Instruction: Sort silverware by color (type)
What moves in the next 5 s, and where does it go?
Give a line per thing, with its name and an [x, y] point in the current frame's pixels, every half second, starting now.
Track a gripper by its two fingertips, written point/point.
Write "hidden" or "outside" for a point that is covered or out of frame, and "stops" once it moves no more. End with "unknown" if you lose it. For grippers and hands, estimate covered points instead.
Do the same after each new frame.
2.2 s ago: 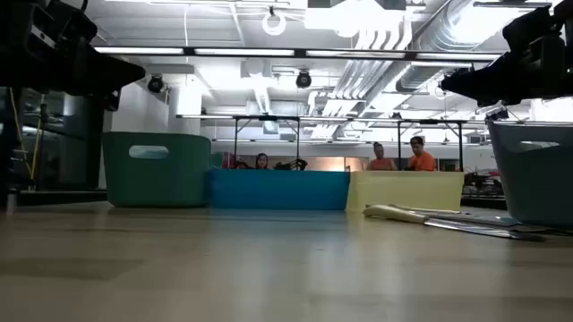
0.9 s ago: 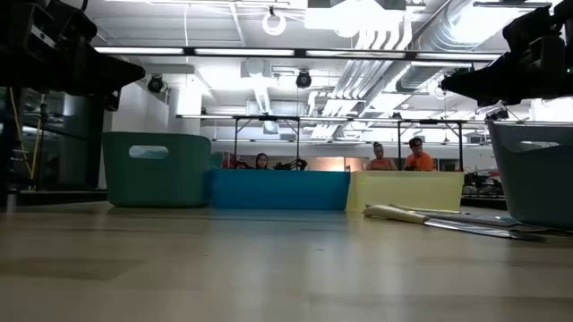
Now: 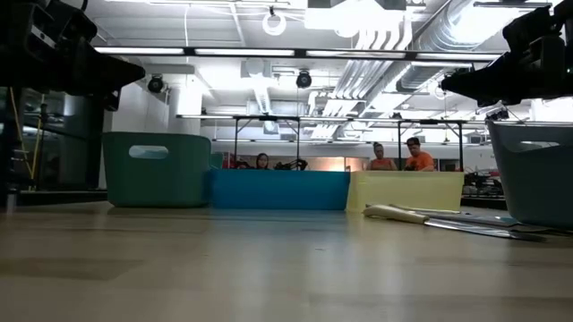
robot's right gripper: [442, 85]/[442, 85] [442, 85]/[442, 85] [442, 85]/[442, 85] [449, 31]/[449, 31] outside/[424, 5] [353, 70]/[358, 78] [368, 167]/[376, 169] [372, 175]/[384, 176] [366, 192]/[378, 192] [355, 199]/[367, 199] [354, 200]/[365, 200]

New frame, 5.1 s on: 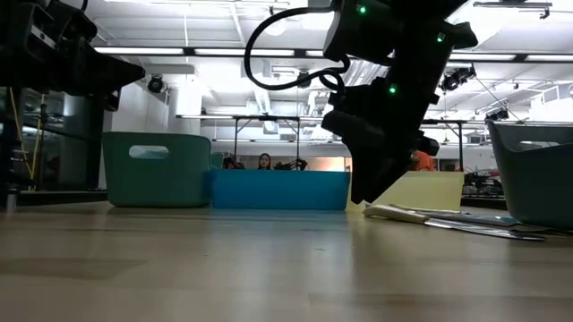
cream-handled knife: [444, 224] [440, 224] [437, 224] [433, 224] [433, 224] [432, 223] [432, 222] [413, 210] [382, 190] [354, 157] [343, 115]
robot's right gripper: [354, 200]/[365, 200] [378, 202]/[389, 200] [376, 218]/[387, 216] [348, 214]/[359, 214] [354, 217]/[364, 217] [357, 229]/[363, 228] [359, 229]/[364, 228] [356, 227]/[361, 225] [304, 182]/[309, 183] [281, 153]/[285, 156] [286, 84]/[290, 88]

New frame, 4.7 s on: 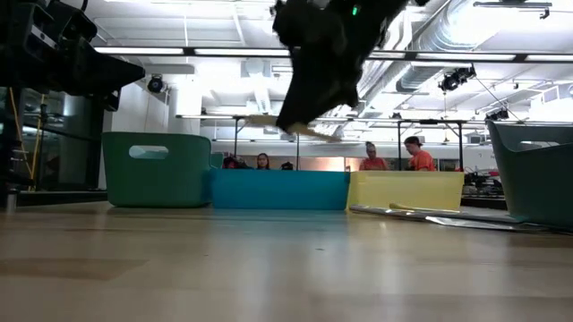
cream-handled knife: [345, 140] [341, 98] [324, 94] [297, 73] [293, 67] [292, 64] [288, 87] [281, 127] [276, 159] hidden hidden
robot's right gripper: [280, 122]/[285, 125] [286, 76]/[291, 79] [295, 94]/[299, 99] [274, 20]/[276, 26] [273, 21]/[276, 26] [272, 17]/[274, 23] [271, 25]/[274, 28] [262, 88]/[265, 88] [259, 168]/[262, 167] [256, 174]/[260, 174] [257, 169]/[265, 167]

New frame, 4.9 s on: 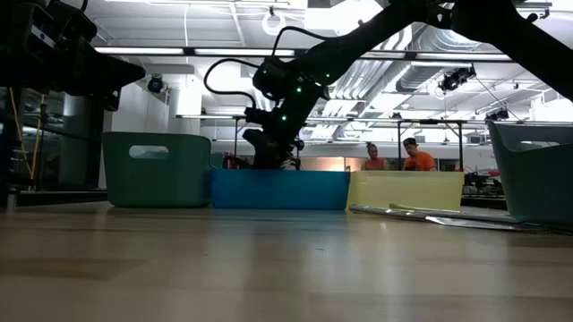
robot's left gripper: [143, 73]/[143, 73] [143, 73]/[143, 73] [144, 68]/[144, 68] [144, 63]/[144, 63] [148, 39]/[141, 29] [128, 26]/[101, 0] outside outside outside outside outside
robot's right gripper: [255, 174]/[263, 173] [283, 130]/[290, 132] [304, 23]/[304, 37] outside/[304, 11] outside/[304, 13] [304, 12]/[305, 25] stops

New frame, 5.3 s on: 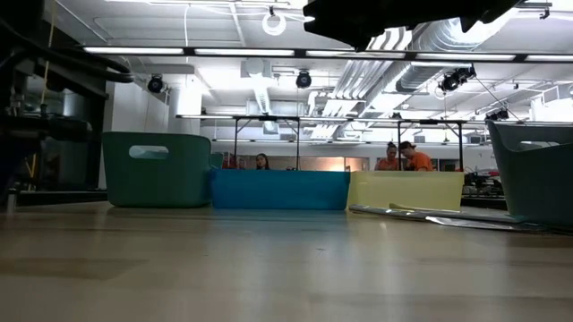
cream-handled knife: hidden hidden hidden hidden hidden [86, 78] [171, 11] [193, 13] [211, 20] [235, 27] [260, 35]
robot's left gripper: outside outside outside outside outside [31, 111]/[8, 106] [192, 25]/[189, 20] [204, 63]/[203, 58] [231, 70]/[230, 65] [268, 76]/[268, 72] [272, 80]/[272, 76]
robot's right gripper: [304, 11]/[305, 26] [304, 12]/[305, 26] [304, 13]/[305, 27] [304, 13]/[305, 27] [304, 15]/[305, 29] [305, 17]/[305, 30] [304, 14]/[305, 28] [304, 11]/[305, 26] [276, 26]/[281, 40] [268, 32]/[272, 49] [261, 31]/[265, 49]

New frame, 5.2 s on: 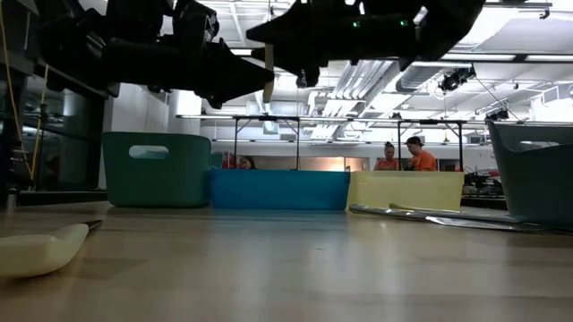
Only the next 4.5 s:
cream-handled knife: [269, 38] [269, 38] [269, 38] [292, 48] [300, 38] [299, 29] [299, 37] [283, 73] [270, 140] [278, 167]
robot's left gripper: [272, 81]/[272, 77] [272, 82]/[272, 78] [271, 83]/[272, 77] [239, 84]/[239, 79] [198, 56]/[196, 51] [197, 55]/[195, 49] [198, 50]/[196, 44] stops
robot's right gripper: [248, 34]/[252, 52] [248, 45]/[250, 52] [250, 45]/[251, 49] [273, 46]/[275, 50] [280, 43]/[281, 46] [280, 43]/[281, 46] [285, 52]/[288, 54] [276, 84]/[279, 85] [279, 162]/[282, 162] [287, 188]/[289, 187]

